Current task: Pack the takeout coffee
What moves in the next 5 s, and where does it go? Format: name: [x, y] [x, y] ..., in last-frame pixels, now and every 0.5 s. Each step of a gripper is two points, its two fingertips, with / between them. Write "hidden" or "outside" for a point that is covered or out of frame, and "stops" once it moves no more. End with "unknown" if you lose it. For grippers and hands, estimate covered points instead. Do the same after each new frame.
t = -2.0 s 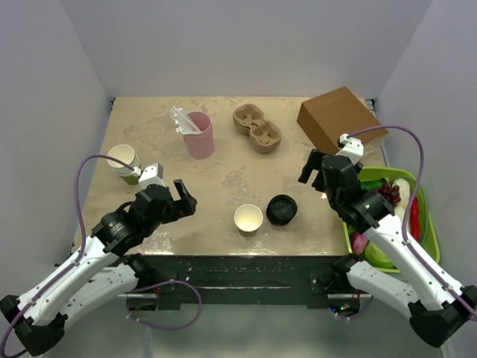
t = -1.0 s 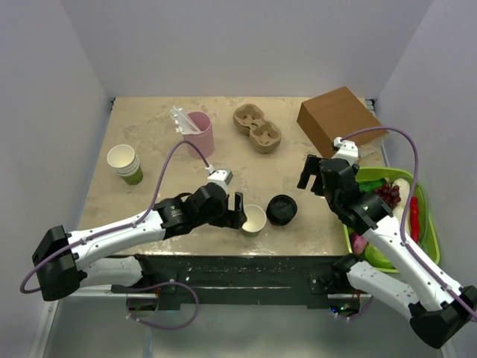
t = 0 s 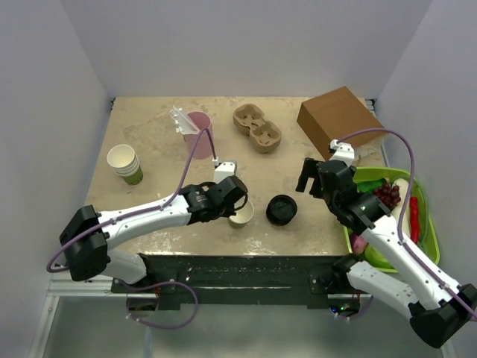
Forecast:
green paper cup: [240, 213] [218, 184] [216, 189] stops
black cup lid: [282, 208] [282, 208] [282, 208] [282, 208] [282, 208] [282, 208] [283, 206] [285, 200] [282, 192] [272, 189] [242, 173]
robot's left gripper: [227, 205]/[228, 205] [205, 182]/[205, 182] [202, 186]/[203, 186] [192, 190]/[213, 186] [200, 184]/[224, 181] [211, 188]/[235, 187] [215, 186]/[239, 187] [231, 187]/[255, 191] [248, 187]/[269, 194] [259, 189]/[259, 189] [231, 173]/[231, 173]
robot's right gripper: [300, 178]/[328, 182] [289, 189]/[313, 191] [287, 196]/[304, 198] [290, 200]/[301, 201] [293, 203]/[299, 203] [296, 205]/[297, 205] [297, 202]/[297, 202] [302, 195]/[302, 195] [293, 188]/[293, 188] [282, 185]/[285, 184] [264, 188]/[279, 160]

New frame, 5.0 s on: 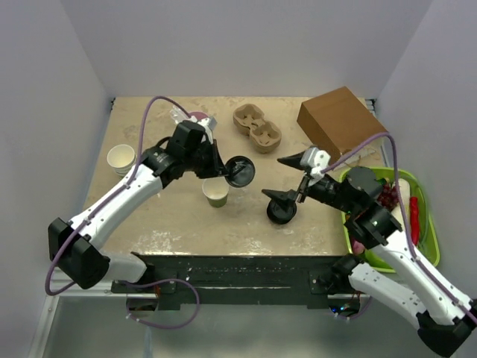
black cup lid: [239, 172] [223, 187] [221, 196] [219, 197] [218, 196] [215, 191] [219, 181] [218, 186] [220, 186] stops
robot's left gripper: [228, 173]/[228, 173] [209, 195]/[209, 195] [209, 200]/[209, 200] [207, 202]/[207, 202] [197, 191]/[222, 182] [175, 165]/[197, 158] [189, 188]/[209, 184] [189, 189]/[209, 183] [190, 193]/[211, 186] [196, 194]/[216, 187] [199, 193]/[218, 186]
robot's right gripper: [261, 190]/[275, 161] [246, 219]/[236, 193] [229, 216]/[222, 203] [224, 205]/[222, 202] [221, 206]/[221, 202] [214, 195]/[216, 192] [217, 182]/[219, 181] [214, 183]/[217, 183] [217, 183]/[226, 182] [222, 182]/[230, 181] [224, 184]/[234, 182]

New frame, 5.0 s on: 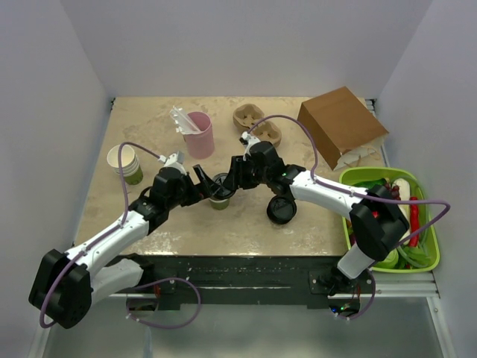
robot's right gripper: [224, 184]/[234, 182] [223, 186]/[235, 184] [219, 190]/[232, 186] [217, 192]/[232, 186] [216, 192]/[231, 187] [218, 191]/[230, 186] [216, 190]/[228, 185] [215, 190]/[228, 186] [219, 186]/[231, 184] [218, 186]/[232, 183] [221, 183]/[239, 180]

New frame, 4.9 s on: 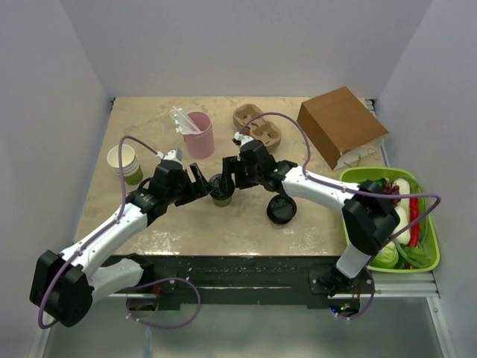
green paper cup: [221, 191] [221, 191] [220, 191] [219, 191] [219, 192] [220, 196] [220, 197] [220, 198] [217, 199] [210, 202] [209, 202]
black cup lid: [221, 186] [221, 186] [220, 186] [219, 186] [219, 187] [219, 191] [220, 192] [219, 193] [216, 194] [209, 197] [208, 197]
robot's left gripper: [193, 195]/[212, 188] [195, 190]/[213, 184] [200, 187]/[214, 181] [206, 186]/[213, 182] [205, 189]/[213, 184] [195, 201]/[214, 193] [197, 192]/[216, 185] [206, 192]/[220, 187] [207, 194]/[215, 191] [187, 204]/[206, 195] [176, 188]/[197, 180]
robot's right gripper: [221, 185]/[237, 182] [224, 176]/[240, 174] [222, 180]/[231, 179] [225, 182]/[228, 182] [224, 181]/[229, 181] [221, 187]/[235, 186] [226, 192]/[241, 191] [222, 195]/[233, 197] [223, 194]/[227, 194] [209, 193]/[224, 191] [249, 146]/[274, 145]

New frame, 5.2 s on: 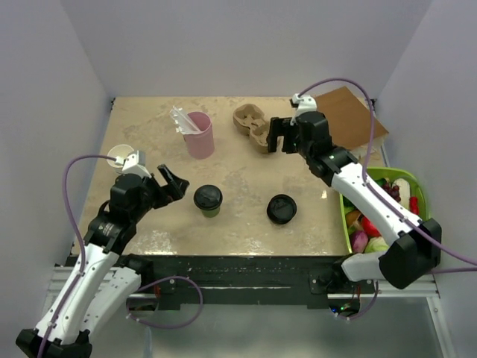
brown pulp cup carrier: [257, 128] [257, 128] [257, 128] [257, 128] [258, 128] [258, 128] [258, 128] [258, 128] [258, 128] [258, 129] [263, 135]
robot's left gripper: [165, 190]/[187, 182] [154, 198]/[177, 190] stops
robot's right gripper: [267, 139]/[293, 136] [246, 138]/[264, 130] [251, 135]/[258, 132] [249, 131]/[256, 129] [252, 137]/[257, 135] [250, 137]/[258, 135] [250, 133]/[256, 131] [251, 132]/[256, 131] [251, 136]/[256, 135] [251, 136]/[255, 135] [255, 142]/[258, 141]

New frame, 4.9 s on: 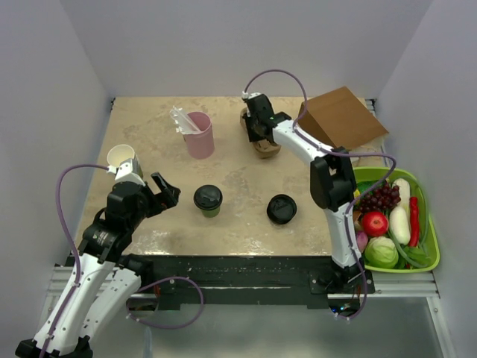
green paper cup: [209, 202] [209, 202] [209, 202] [209, 202] [209, 202] [209, 202] [208, 204] [207, 208] [202, 226] stops
black cup lid: [208, 197] [208, 197] [208, 197] [208, 197] [208, 197] [208, 197] [207, 199] [206, 203] [202, 223] stops
brown pulp cup carrier: [261, 132] [268, 145] [269, 146] [269, 146] [269, 146] [269, 143] [257, 155] [236, 181] [220, 198] stops
brown pulp cup carrier: [261, 133] [268, 146] stops
robot's right gripper: [252, 137]/[255, 136] [261, 155]/[268, 151] [252, 137]/[260, 130] [243, 138]/[250, 132] [246, 136]/[251, 132] [249, 135]/[251, 133] [257, 116]/[259, 115] [214, 163]/[215, 161] [199, 188]/[210, 176] [237, 159]/[263, 153] [261, 175]/[286, 174]

